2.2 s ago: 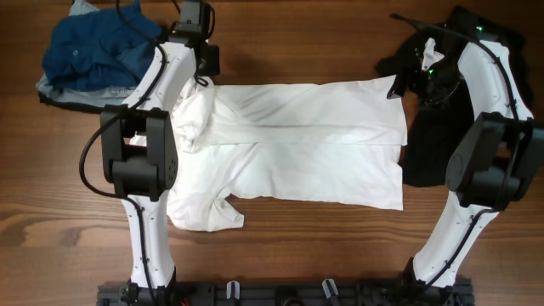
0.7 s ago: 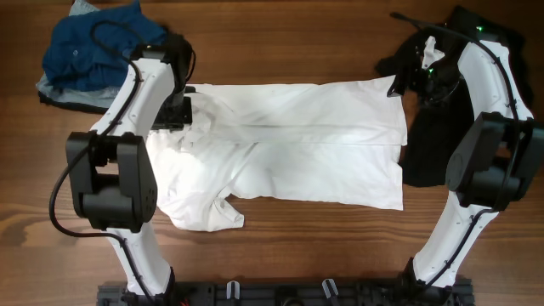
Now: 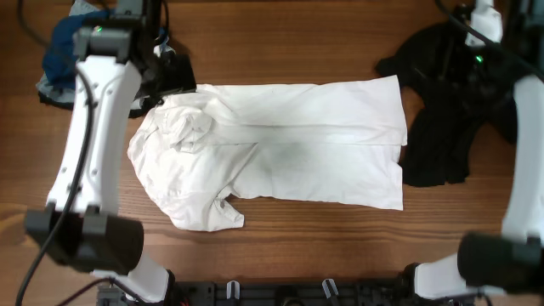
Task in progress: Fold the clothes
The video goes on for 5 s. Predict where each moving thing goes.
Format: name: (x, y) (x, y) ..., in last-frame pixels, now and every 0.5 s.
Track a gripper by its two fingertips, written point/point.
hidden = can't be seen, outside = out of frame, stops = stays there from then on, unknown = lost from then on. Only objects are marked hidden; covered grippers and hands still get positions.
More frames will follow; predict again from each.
white t-shirt with black print: (267, 148) (267, 148) (267, 148) (267, 148) (272, 145) (279, 139) (280, 139) (280, 138) (280, 137) (280, 135) (275, 130)
robot's left gripper: (139, 94)/(186, 84) (166, 171)/(207, 148) (198, 236)/(230, 212) (205, 233)/(222, 220) (213, 209)/(213, 209) (204, 154)/(204, 154) (197, 152)/(197, 152) (197, 151)/(198, 151) (197, 151)/(197, 151) (196, 158)/(196, 158) (203, 145)/(203, 145)
robot's right gripper: (415, 64)/(449, 74) (426, 108)/(460, 132) (400, 120)/(430, 139) (394, 119)/(424, 136) (393, 129)/(422, 147) (388, 162)/(416, 180) (390, 190)/(406, 202) (378, 202)/(395, 214) (384, 205)/(384, 205) (412, 181)/(412, 181) (406, 133)/(406, 133)

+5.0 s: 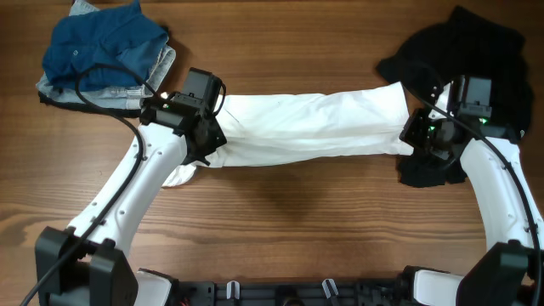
white t-shirt with black print: (275, 130) (272, 128) (272, 128) (272, 128) (271, 128) (271, 128) (280, 128) (277, 129) (261, 130) (256, 131) (255, 131)
robot's left gripper: (203, 145)/(203, 145) (192, 120)/(193, 120) (175, 135)/(210, 115) (132, 137)/(169, 115) (133, 137)/(170, 115) stops
robot's right gripper: (406, 133)/(406, 133) (396, 123)/(396, 123) (384, 107)/(407, 119) (387, 114)/(412, 119) (392, 116)/(418, 117) (388, 117)/(407, 117) (400, 125)/(400, 125) (407, 97)/(408, 97) (323, 115)/(323, 115) (280, 122)/(306, 116) (295, 120)/(321, 116)

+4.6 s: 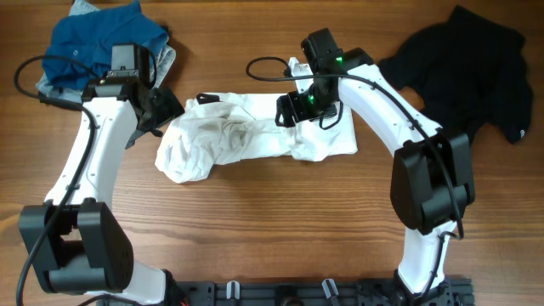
robot's left gripper: (135, 134)/(172, 112) (135, 133)/(172, 112) (136, 132)/(172, 110) (136, 132)/(172, 110) (136, 132)/(172, 110) (136, 132)/(172, 110) (140, 140)/(177, 119) (147, 147)/(185, 136) (175, 147)/(206, 141) (161, 138)/(195, 136) (164, 146)/(196, 145)
robot's right gripper: (278, 122)/(305, 116) (297, 118)/(323, 115) (306, 115)/(327, 112) (309, 111)/(319, 110) (314, 115)/(315, 115) (296, 89)/(296, 89) (279, 93)/(313, 83) (278, 89)/(312, 75) stops

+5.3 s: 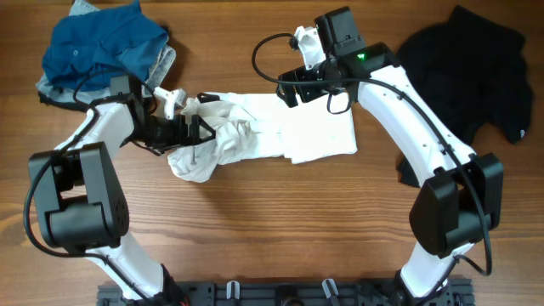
white t-shirt with black print: (260, 131) (268, 129) (249, 128) (235, 126) (245, 123) (268, 124) (268, 124) (264, 122) (264, 122) (267, 118) (275, 118)
robot's left gripper: (192, 140)/(216, 135) (209, 131)/(225, 127) (227, 137)/(228, 137) (174, 119)/(175, 119) (220, 112)/(221, 112) (261, 108)/(285, 114) (256, 61)/(296, 63) (82, 95)/(115, 61) (81, 108)/(112, 74) (83, 110)/(113, 76) (86, 112)/(116, 79)
robot's right gripper: (279, 92)/(313, 78) (278, 92)/(313, 78) (283, 90)/(310, 80) (298, 119)/(298, 119) (305, 129)/(306, 129) (313, 118)/(313, 118) (341, 64)/(345, 64) (245, 98)/(269, 85) (249, 112)/(253, 109) (303, 93)/(303, 93) (300, 103)/(327, 99)

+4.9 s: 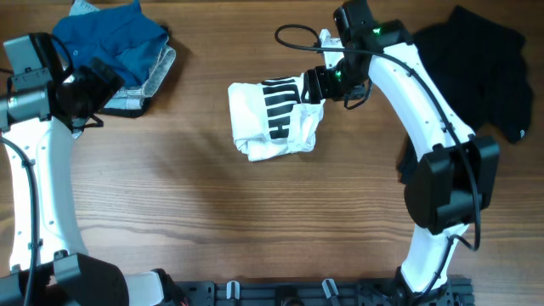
white t-shirt with black print: (275, 118) (275, 118) (280, 118) (284, 120) (285, 121) (285, 121) (263, 129) (210, 129) (195, 128) (192, 128) (189, 129)
robot's left gripper: (85, 112)/(116, 78) (84, 113)/(115, 80) (84, 114)/(116, 81) (85, 116)/(116, 83) (174, 101)/(213, 93) (230, 132)/(265, 135) (199, 139)/(236, 145) (124, 130)/(164, 135) (202, 99)/(241, 111) (215, 129)/(253, 135) (215, 129)/(239, 132)
robot's right gripper: (303, 99)/(330, 96) (290, 124)/(310, 121) (327, 133)/(327, 133) (326, 155)/(349, 156) (339, 88)/(369, 93) (339, 87)/(369, 92) (339, 87)/(369, 92) (339, 87)/(369, 92) (339, 82)/(371, 88) stops

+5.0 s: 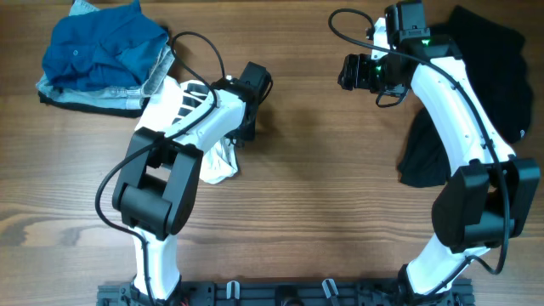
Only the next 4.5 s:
white t-shirt with black print: (189, 129) (188, 129) (174, 116) (174, 121) (178, 128) (177, 128) (177, 123) (175, 126) (162, 71) (106, 17)
robot's left gripper: (215, 129)/(239, 132) (221, 130)/(221, 131) (186, 88)/(186, 88) (184, 104)/(188, 105) (196, 131)/(214, 137) (195, 139)/(220, 147) (197, 130)/(212, 135) (198, 136)/(200, 137) (177, 72)/(179, 72) outside

